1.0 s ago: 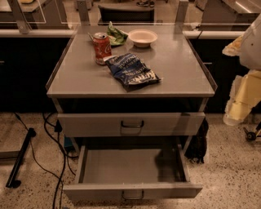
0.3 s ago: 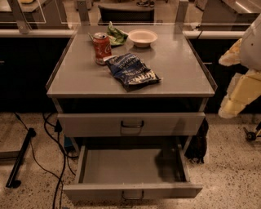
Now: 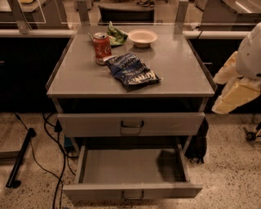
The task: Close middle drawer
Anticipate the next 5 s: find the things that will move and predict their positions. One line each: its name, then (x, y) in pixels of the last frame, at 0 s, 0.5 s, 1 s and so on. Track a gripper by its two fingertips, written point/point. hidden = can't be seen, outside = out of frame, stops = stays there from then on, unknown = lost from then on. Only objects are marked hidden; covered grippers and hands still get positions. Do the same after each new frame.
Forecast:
robot gripper: (215, 80)/(214, 111) (202, 111)/(201, 118) (190, 141)/(189, 145) (189, 154)/(189, 158) (189, 167)/(189, 171) (189, 189)/(189, 193) (188, 196)/(188, 200) (188, 196)/(188, 200) (188, 196)/(188, 200) (186, 197)/(186, 201) (182, 197)/(182, 200)

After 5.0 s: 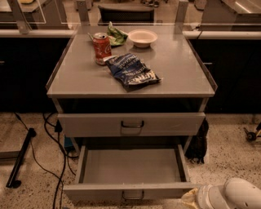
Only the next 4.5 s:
gray drawer with metal handle: (132, 170) (132, 167) (132, 164) (132, 163) (132, 161) (132, 157) (132, 152) (132, 146) (132, 140) (132, 138)
robot gripper: (182, 197)/(182, 200) (178, 192)/(178, 196) (174, 188)/(173, 191) (172, 186)/(172, 189) (171, 184)/(170, 187) (168, 178)/(168, 182) (165, 171)/(165, 175) (163, 164)/(162, 168) (159, 156)/(159, 160) (157, 154)/(157, 157)

